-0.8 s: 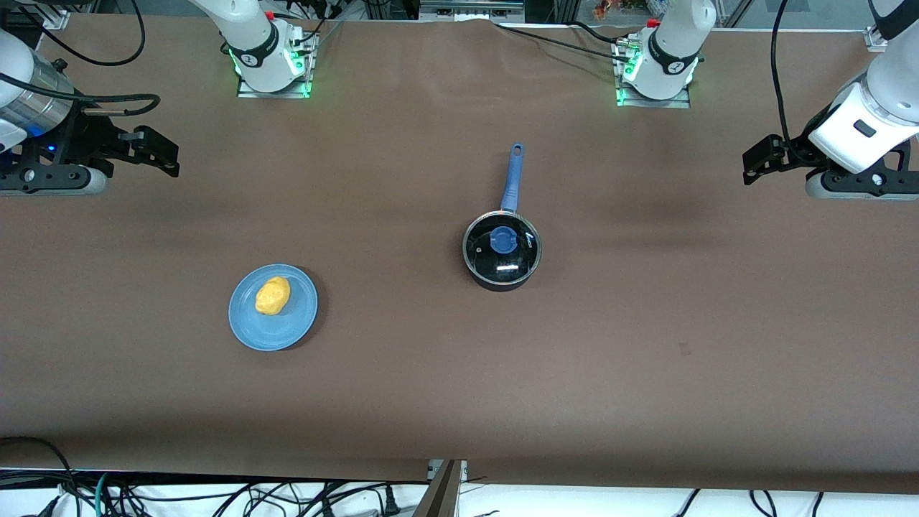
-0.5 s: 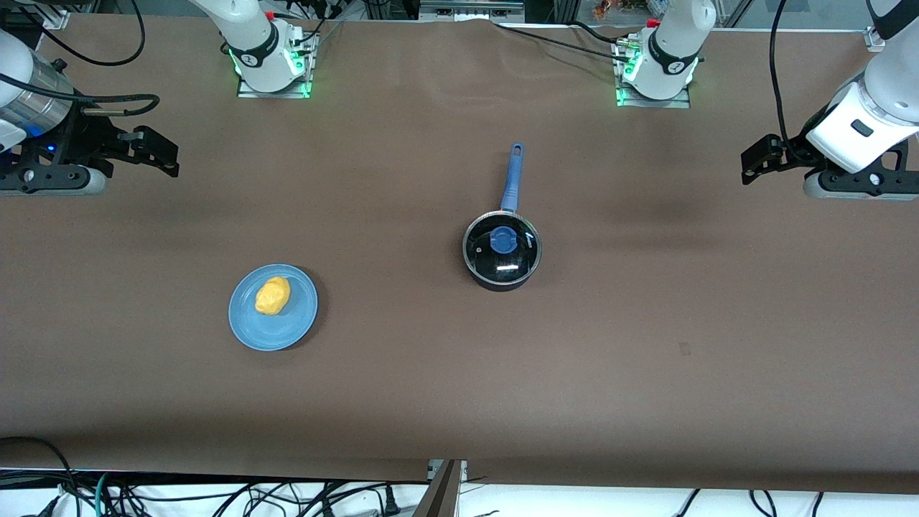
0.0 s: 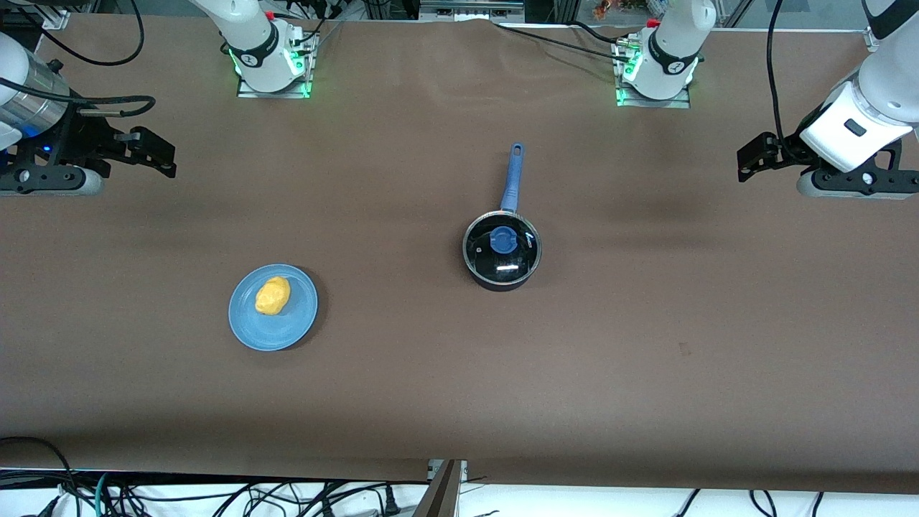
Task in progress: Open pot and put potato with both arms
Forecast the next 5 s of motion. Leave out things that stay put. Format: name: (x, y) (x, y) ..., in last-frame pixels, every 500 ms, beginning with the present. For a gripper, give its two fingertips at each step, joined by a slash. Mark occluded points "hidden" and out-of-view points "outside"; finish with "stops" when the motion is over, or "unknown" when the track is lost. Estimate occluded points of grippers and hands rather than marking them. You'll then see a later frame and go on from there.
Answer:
yellow potato: (273, 296) (273, 296) (273, 296) (273, 296) (273, 296) (273, 296) (273, 296) (273, 296) (278, 296) (322, 280) (423, 243)
glass lid with blue knob: (501, 247) (501, 247) (501, 247) (501, 247) (501, 247) (501, 247) (501, 247) (501, 247) (500, 246) (560, 240) (657, 250)
robot's left gripper: (741, 176)/(799, 179) (741, 176)/(799, 178) (741, 175)/(799, 177) (672, 175)/(722, 185) (555, 221)/(601, 220) (492, 249)/(535, 245) (482, 247)/(523, 245) (482, 241)/(521, 239) (488, 241)/(513, 241) (527, 219)/(556, 217) (660, 246)/(690, 249)
robot's right gripper: (111, 173)/(171, 173) (111, 173)/(171, 173) (111, 174)/(171, 174) (154, 226)/(207, 226) (200, 280)/(245, 281) (234, 303)/(272, 309) (243, 296)/(279, 306) (251, 292)/(284, 302) (263, 294)/(287, 302) (299, 284)/(325, 291) (412, 237)/(438, 247)

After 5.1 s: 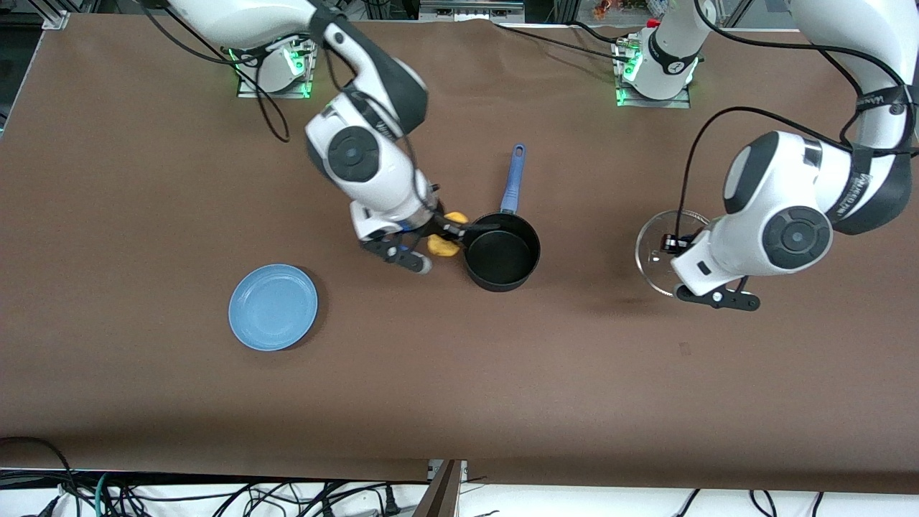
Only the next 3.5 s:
yellow potato: (447, 234) (496, 245) (500, 250) (504, 246) (508, 245) stops
glass lid with blue knob: (678, 253) (678, 272) (669, 273) stops
robot's left gripper: (672, 248)/(702, 253) (671, 269)/(696, 275) (663, 266)/(689, 272) (680, 264)/(722, 273) (729, 240)/(784, 248) (749, 225)/(805, 228) (754, 200)/(809, 202) (752, 200)/(807, 202)
robot's right gripper: (436, 231)/(462, 242) (488, 244)/(511, 255) (489, 249)/(511, 260) (477, 241)/(512, 255) (388, 244)/(434, 252) (240, 216)/(295, 215) (135, 167)/(197, 164) (123, 160)/(186, 160)

